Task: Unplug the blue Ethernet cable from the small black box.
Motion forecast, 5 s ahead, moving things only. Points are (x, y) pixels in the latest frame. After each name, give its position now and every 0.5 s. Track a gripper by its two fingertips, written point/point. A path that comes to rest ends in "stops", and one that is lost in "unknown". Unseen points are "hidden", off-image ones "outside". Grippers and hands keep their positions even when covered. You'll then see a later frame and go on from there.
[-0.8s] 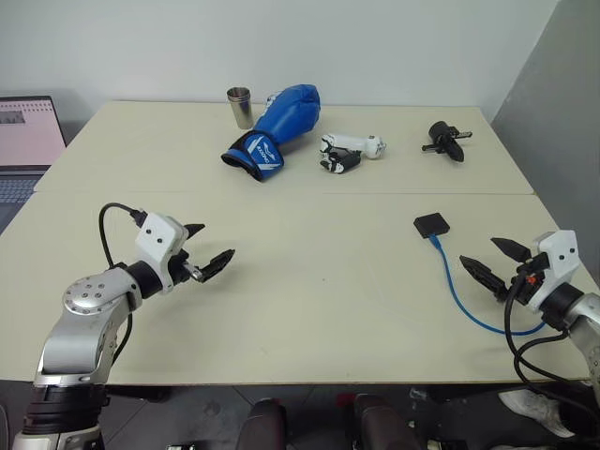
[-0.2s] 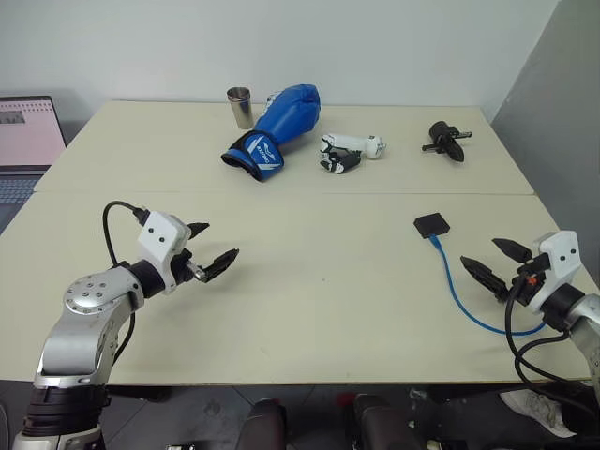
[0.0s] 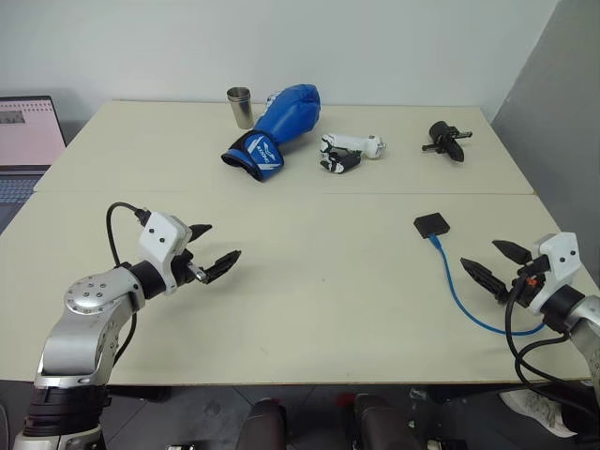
small black box: (431, 225) (431, 225) (431, 225) (431, 226) (409, 226) (337, 226) (302, 226) (300, 226) (299, 229) (300, 240) (299, 241)
blue Ethernet cable: (497, 292) (497, 292) (497, 292) (499, 294) (494, 289) (454, 270) (432, 260) (431, 259) (430, 259) (427, 266) (425, 267)
left gripper: (213, 226)/(242, 250) (260, 238)/(278, 272) (289, 249)/(300, 290) (292, 250)/(304, 290) (293, 247)/(305, 278) (300, 237)/(310, 254) (305, 233)/(310, 237) (304, 235)/(307, 232) (303, 236)/(305, 235) (302, 242)/(304, 249) (301, 240)/(302, 252)
right gripper: (460, 258)/(492, 241) (440, 261)/(472, 247) (423, 249)/(455, 241) (429, 247)/(446, 242) (418, 245)/(423, 240) (358, 239)/(359, 231) (329, 236)/(328, 226) (328, 235)/(327, 225) (328, 238)/(327, 226) (329, 254)/(333, 230) (321, 259)/(328, 235)

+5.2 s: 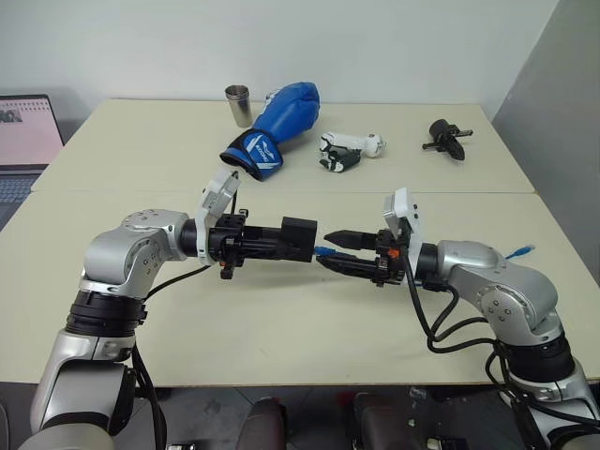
small black box: (298, 239) (298, 239) (295, 245) (290, 253) (286, 261) (290, 252) (280, 237) (217, 206) (206, 214) stops
blue Ethernet cable: (425, 266) (424, 265) (427, 270) (431, 277) (435, 283) (451, 253) (458, 245) (462, 246) stops
left gripper: (300, 237)/(301, 249) (300, 237)/(301, 249) (297, 243)/(297, 256) (292, 250)/(291, 263) (288, 258)/(286, 271) (292, 250)/(291, 261) (282, 236)/(286, 245) (215, 203)/(223, 210) (195, 216)/(212, 226) (184, 226)/(212, 241) (180, 227)/(211, 250)
right gripper: (315, 258)/(323, 237) (312, 258)/(319, 239) (323, 260)/(329, 244) (336, 263)/(341, 251) (350, 265)/(353, 258) (400, 218)/(405, 212) (401, 206)/(424, 196) (340, 253)/(357, 223) (329, 265)/(344, 230) (339, 266)/(354, 232) (365, 264)/(380, 229)

